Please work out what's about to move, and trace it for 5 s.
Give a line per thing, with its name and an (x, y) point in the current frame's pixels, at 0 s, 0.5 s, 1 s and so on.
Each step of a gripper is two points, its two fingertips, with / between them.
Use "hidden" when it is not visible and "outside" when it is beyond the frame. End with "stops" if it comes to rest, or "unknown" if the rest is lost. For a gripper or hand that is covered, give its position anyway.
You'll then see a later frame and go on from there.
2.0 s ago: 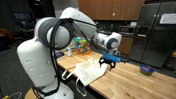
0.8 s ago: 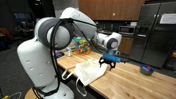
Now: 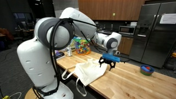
gripper: (109, 71)/(101, 68) (108, 68)/(99, 66) (104, 65)/(96, 63) (100, 62)/(93, 61) (98, 60)/(91, 61) (95, 59)/(89, 60) (93, 59)/(87, 60) (93, 61)/(87, 61) (92, 63)/(85, 63) (90, 64)/(87, 64) (93, 65)/(93, 65)

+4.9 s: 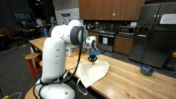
cream canvas tote bag: (90, 73) (95, 78) (101, 84) (100, 82) (94, 76) (95, 71) (99, 71) (104, 72) (110, 74) (114, 82) (109, 88)
gripper: (93, 64)/(92, 64) (97, 68)/(97, 68) (102, 73)/(102, 73) (101, 72)/(100, 72) (95, 66)/(95, 66) (95, 61)/(95, 61) (100, 60)/(100, 60) (107, 61)/(107, 62) (112, 63)/(112, 63) (117, 71)/(117, 71) (111, 78)/(111, 78)

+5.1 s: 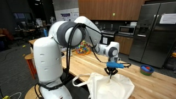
cream canvas tote bag: (108, 89) (101, 84) (100, 79) (98, 74) (98, 70) (104, 71) (109, 74) (111, 82) (111, 90) (101, 85) (93, 76)
gripper: (110, 78)/(110, 78) (101, 73)/(101, 73) (94, 65)/(94, 65) (95, 61)/(95, 61) (101, 60)/(101, 60) (107, 61)/(107, 61) (113, 64)/(113, 64) (120, 74)/(119, 74) (114, 82)/(114, 82) (103, 76)/(103, 76) (95, 66)/(94, 66)

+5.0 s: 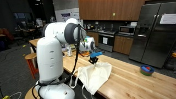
cream canvas tote bag: (93, 76) (94, 69) (99, 68) (105, 68) (112, 73) (111, 77) (107, 80) (101, 80) (97, 72) (98, 69) (104, 70)
gripper: (95, 66)/(94, 66) (95, 60)/(95, 60) (102, 59)/(101, 59) (108, 59)/(108, 59) (116, 64)/(116, 64) (122, 74)/(121, 74) (113, 77)/(113, 77) (102, 69)/(102, 69) (97, 62)/(97, 62) (100, 59)/(100, 59) (107, 60)/(106, 60)

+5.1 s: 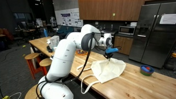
cream canvas tote bag: (106, 70) (113, 77) (116, 84) (109, 82) (100, 74) (96, 69) stops
gripper: (109, 61)/(108, 61) (116, 66)/(116, 66) (119, 75)/(119, 75) (111, 72)/(111, 72) (99, 63)/(99, 63) (96, 58)/(96, 58) (96, 58)/(96, 58) (96, 58)/(96, 58) (96, 58)/(96, 58) (95, 55)/(93, 56) (93, 45)/(89, 48)

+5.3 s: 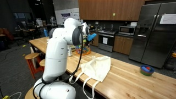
gripper: (93, 44)/(89, 47) (93, 48)/(89, 51) (93, 53)/(89, 56) (93, 57)/(89, 59) (94, 58)/(90, 60) (93, 57)/(92, 57) (92, 54)/(92, 54) (92, 52)/(91, 53) (93, 53)/(90, 55) (93, 55)/(90, 58) (94, 58)/(91, 61)

